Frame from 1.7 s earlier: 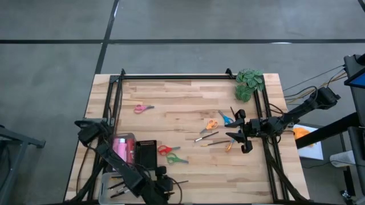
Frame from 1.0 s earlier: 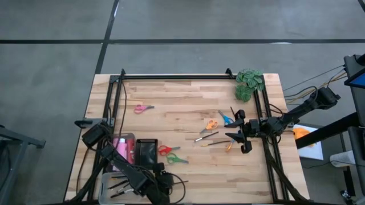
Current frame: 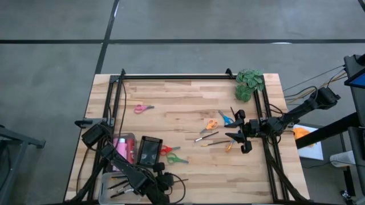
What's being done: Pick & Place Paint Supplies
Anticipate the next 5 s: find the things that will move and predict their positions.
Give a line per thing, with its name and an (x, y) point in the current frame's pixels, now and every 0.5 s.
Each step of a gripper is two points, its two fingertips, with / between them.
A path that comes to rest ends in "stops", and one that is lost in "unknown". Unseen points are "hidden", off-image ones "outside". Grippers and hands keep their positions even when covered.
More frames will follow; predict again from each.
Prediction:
thin black paintbrush: (175, 182) (176, 182) (173, 182) (164, 179) (155, 177) (137, 182) (130, 183) stops
robot's left gripper: (171, 182)/(171, 182) (171, 184)/(171, 184) (173, 185)/(173, 185) (169, 181)/(169, 181) (149, 178)/(149, 178) (129, 186)/(129, 186) (123, 184)/(123, 184) (124, 184)/(124, 184) (124, 184)/(125, 186) (124, 185)/(125, 189) (126, 187)/(126, 192)

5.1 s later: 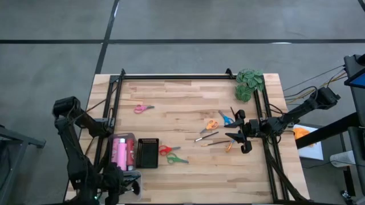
robot's left gripper: (128, 185)/(128, 190) (152, 159)/(153, 164) (184, 148)/(185, 153) (196, 140)/(197, 147) (196, 134)/(198, 141) (200, 137)/(202, 143) (198, 135)/(200, 141) (197, 135)/(199, 141) (197, 138)/(197, 138) stops

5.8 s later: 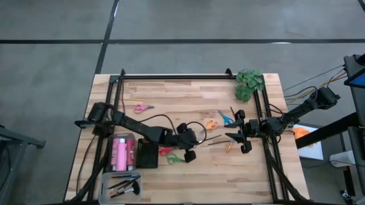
black paintbrush with silver ferrule: (208, 140) (191, 155) (166, 172) (140, 186) (130, 184) (125, 182) stops
robot's left gripper: (198, 142)/(198, 143) (180, 157)/(180, 157) (153, 176)/(153, 176) (127, 188)/(127, 189) (116, 188)/(116, 188) (110, 186)/(110, 187) (111, 186)/(111, 187) (111, 184)/(112, 190) (118, 181)/(119, 187) (152, 152)/(154, 159) (173, 141)/(173, 148)

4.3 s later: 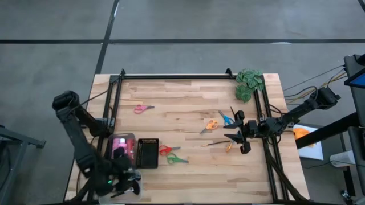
robot's left gripper: (136, 167)/(137, 174) (169, 145)/(170, 152) (170, 138)/(169, 145) (165, 139)/(164, 145) stops
robot's right gripper: (224, 135)/(223, 128) (224, 135)/(223, 128) (224, 135)/(223, 129) (223, 135)/(222, 129) (223, 133)/(223, 127) (225, 130)/(224, 125) (217, 140)/(217, 135) (212, 151)/(212, 145) (214, 149)/(214, 143) (214, 146)/(215, 140) (216, 147)/(216, 141)

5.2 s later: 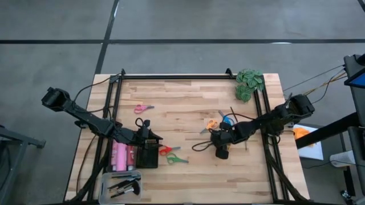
dark paintbrush with gold ferrule: (216, 143) (216, 143) (216, 142) (214, 141) (212, 141) (201, 143) (184, 145) (174, 143) (170, 140) (167, 139) (164, 139)
robot's right gripper: (216, 147)/(217, 142) (216, 145)/(217, 140) (216, 142)/(216, 142) (216, 142)/(216, 142) (212, 143)/(212, 143) (197, 146)/(197, 145) (181, 144)/(181, 144) (171, 143)/(171, 142) (168, 140)/(168, 140) (165, 138)/(165, 138) (162, 139)/(162, 138)

